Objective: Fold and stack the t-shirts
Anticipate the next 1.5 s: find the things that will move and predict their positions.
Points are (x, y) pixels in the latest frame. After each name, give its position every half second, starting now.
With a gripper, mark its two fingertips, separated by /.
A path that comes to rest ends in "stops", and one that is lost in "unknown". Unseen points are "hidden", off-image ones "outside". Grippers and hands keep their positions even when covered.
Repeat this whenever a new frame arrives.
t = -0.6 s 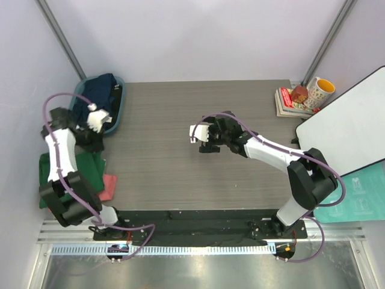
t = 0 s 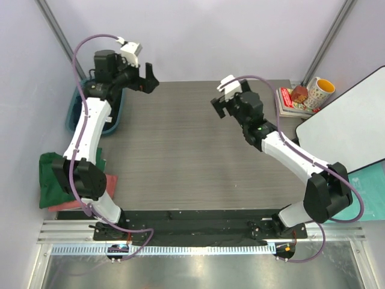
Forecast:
robot's left gripper: (141, 75)/(160, 82) (146, 93)/(166, 99) (142, 83)/(164, 90) (143, 84)/(164, 90)
robot's right gripper: (219, 101)/(238, 89) (235, 92)/(258, 89) stops

